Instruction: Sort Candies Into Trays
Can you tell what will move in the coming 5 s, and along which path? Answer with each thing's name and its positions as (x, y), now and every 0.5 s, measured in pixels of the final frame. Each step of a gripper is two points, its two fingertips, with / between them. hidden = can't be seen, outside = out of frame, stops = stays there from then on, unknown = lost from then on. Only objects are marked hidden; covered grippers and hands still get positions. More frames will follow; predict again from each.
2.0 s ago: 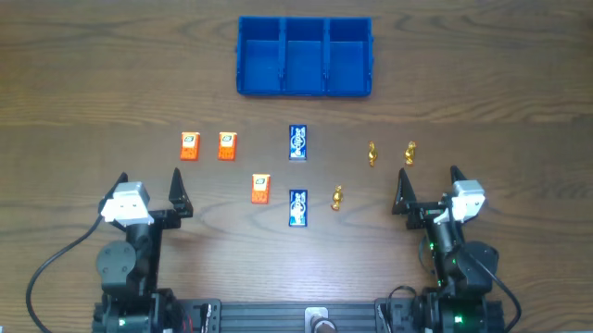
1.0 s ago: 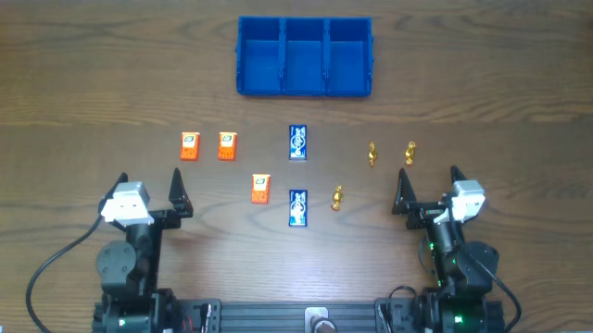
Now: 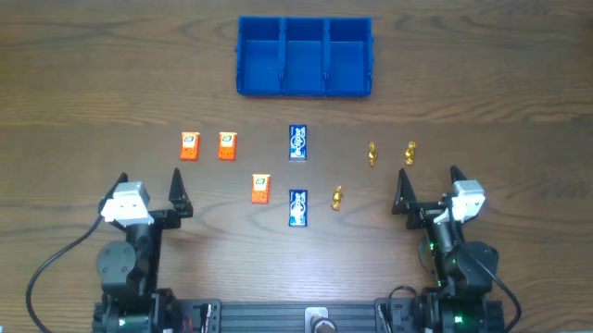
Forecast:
orange Tic Tac box: (190, 146) (190, 146) (190, 146) (190, 146) hidden hidden hidden hidden hidden (258, 59) (261, 64)
left gripper: (124, 173)/(177, 168) (120, 177)/(177, 172) (153, 142)/(186, 141) (173, 148)/(202, 148) (176, 148)/(202, 148) (179, 148)/(200, 148) (181, 128)/(200, 128) (203, 85)/(222, 85) (250, 52)/(270, 52) (239, 60)/(268, 60) (231, 95)/(258, 95)

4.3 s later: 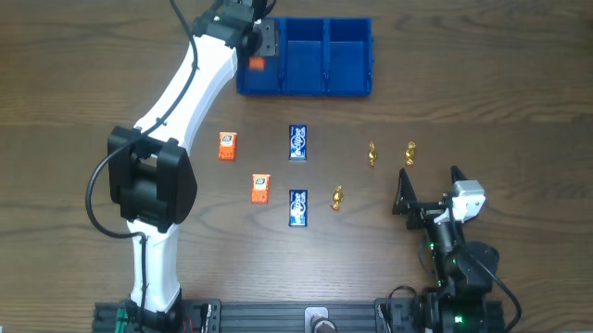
orange Tic Tac box: (258, 57) (260, 62) (262, 67) (264, 72) stops
orange Tic Tac box: (227, 146) hidden hidden hidden hidden hidden (258, 53) (258, 73) stops
left gripper: (243, 46)/(271, 46) (234, 81)/(262, 81) (225, 115)/(252, 116) (217, 150)/(243, 151) (228, 101)/(250, 101) (240, 59)/(259, 59) (249, 53)/(271, 53) (246, 104)/(275, 104) (249, 184)/(278, 185) (251, 190)/(276, 191) (250, 169)/(268, 170)

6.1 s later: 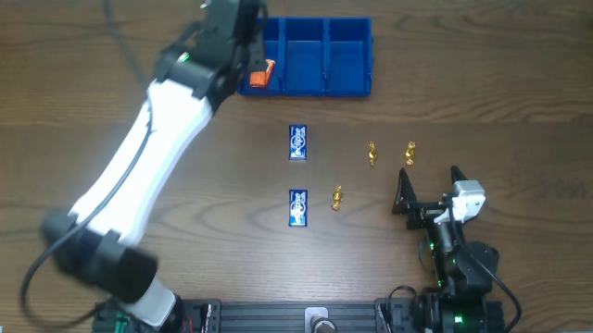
left gripper: (237, 56)/(257, 56) (244, 54)/(263, 54) (246, 53)/(275, 53) (171, 117)/(217, 115) (114, 169)/(172, 166) (128, 170)/(183, 170) (136, 170)/(190, 172) stops
right gripper: (402, 168)/(454, 166) (402, 168)/(454, 166) (402, 168)/(454, 166) (402, 168)/(454, 166) (402, 168)/(454, 166) (402, 168)/(454, 166) (398, 168)/(449, 163) (376, 172)/(425, 163) (334, 182)/(383, 174) (291, 192)/(341, 186) (277, 198)/(320, 194)

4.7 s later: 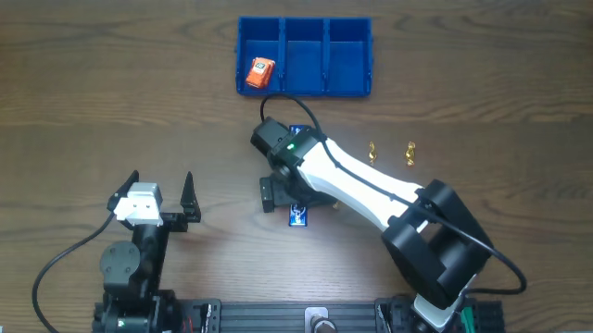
blue Eclipse mint tin: (298, 208) (298, 208) (297, 207) hidden hidden hidden hidden (310, 65) stops
right gripper: (274, 196)/(324, 191) (280, 200)/(317, 197) (285, 199)/(308, 197) (292, 91)/(311, 89) (296, 50)/(316, 48) (286, 48)/(324, 45) (270, 112)/(307, 109) (280, 140)/(312, 138) (286, 133)/(306, 132) (289, 98)/(311, 98) (292, 64)/(317, 63)

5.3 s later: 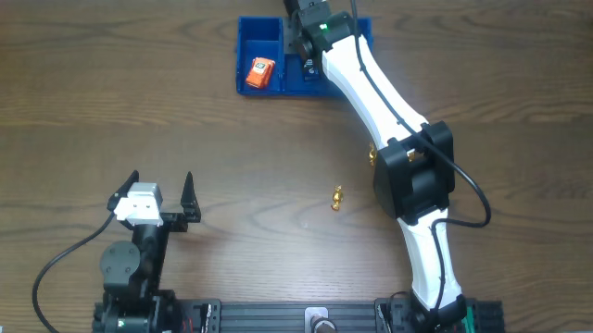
gold wrapped candy: (337, 198) (337, 198) (337, 198) hidden hidden hidden hidden hidden hidden (341, 80) (341, 80)
right gripper: (294, 43)/(320, 43) (312, 104)/(338, 103) (330, 165)/(357, 164) (323, 189)/(350, 189) (329, 192)/(342, 192) (334, 152)/(343, 152) (337, 103)/(348, 103) (341, 53)/(352, 53) (353, 85)/(370, 85) (366, 138)/(392, 138) (363, 146)/(387, 146)

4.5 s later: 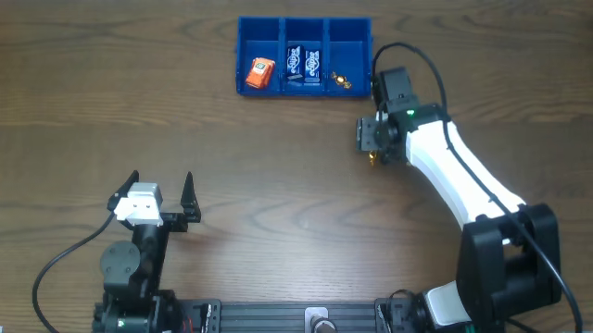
gold wrapped candy: (372, 154) hidden hidden hidden hidden (346, 60) stops
right gripper: (366, 138)/(392, 138) (363, 146)/(387, 146) (366, 149)/(381, 150) (369, 113)/(378, 114) (346, 46)/(355, 47) (341, 49)/(365, 51) (367, 94)/(391, 96) (393, 138)/(416, 141) (399, 147)/(418, 150) (399, 148)/(413, 150) (399, 148)/(409, 150)

